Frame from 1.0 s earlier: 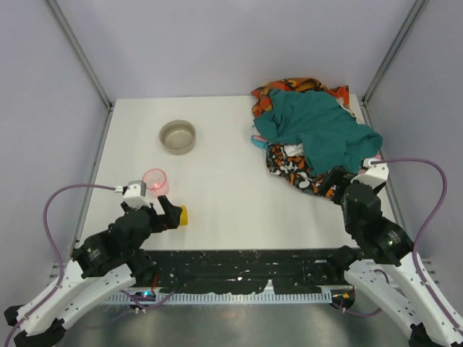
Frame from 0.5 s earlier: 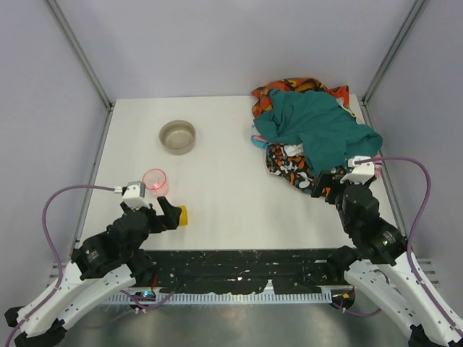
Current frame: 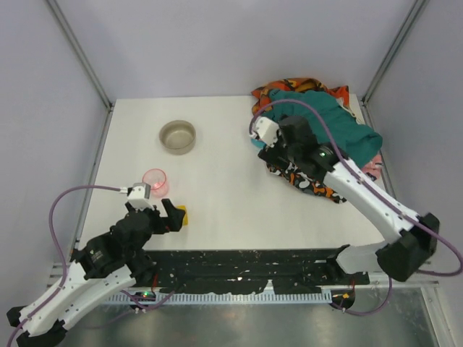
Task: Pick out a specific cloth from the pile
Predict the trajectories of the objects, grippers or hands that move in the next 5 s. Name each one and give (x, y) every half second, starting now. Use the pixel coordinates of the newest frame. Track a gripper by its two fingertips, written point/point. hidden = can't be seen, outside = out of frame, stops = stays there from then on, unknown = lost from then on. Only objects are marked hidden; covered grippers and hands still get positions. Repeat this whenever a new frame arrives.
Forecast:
light blue cloth: (279, 136) (279, 136) (279, 135) (279, 134) (282, 135) (279, 138) (271, 144) (183, 188) (227, 180) (232, 197) (227, 213)
dark teal cloth: (318, 129) (320, 126) (320, 122) (341, 116) (351, 118) (353, 120) (354, 121) (352, 122) (352, 123) (350, 122) (347, 120)
black orange white camouflage cloth: (304, 171) (307, 168) (311, 161) (310, 149) (312, 145) (313, 145) (313, 146) (313, 152) (314, 154) (310, 156) (299, 157)
orange red patterned cloth: (297, 100) (297, 100) (297, 99) (290, 101) (291, 102) (291, 102) stops
pink and navy patterned cloth: hidden (279, 137) (278, 133) (288, 92) (294, 82) (295, 84) (293, 86) (293, 94) (292, 96) (291, 97) (291, 99)
white cloth: hidden hidden (297, 138) (321, 99) (328, 93) (327, 97) (324, 99) (318, 110) (321, 113) (322, 115) (321, 118)
left gripper: (166, 199)/(184, 213) (174, 196)/(190, 211) (180, 193)/(195, 209) (219, 150)/(226, 173) (258, 124)/(261, 147) (269, 121)/(271, 138) (263, 131)/(265, 136) (229, 126)/(231, 130) (235, 154)/(236, 158) (226, 170)/(230, 176) (192, 173)/(205, 185)
right gripper: (260, 156)/(271, 150) (289, 178)/(292, 169) (295, 160)/(296, 152) (301, 111)/(306, 107) (309, 98)/(315, 95) (310, 98)/(316, 95) (307, 99)/(312, 97) (302, 108)/(310, 106) (304, 116)/(318, 114) (311, 131)/(336, 124) (323, 155)/(337, 135)

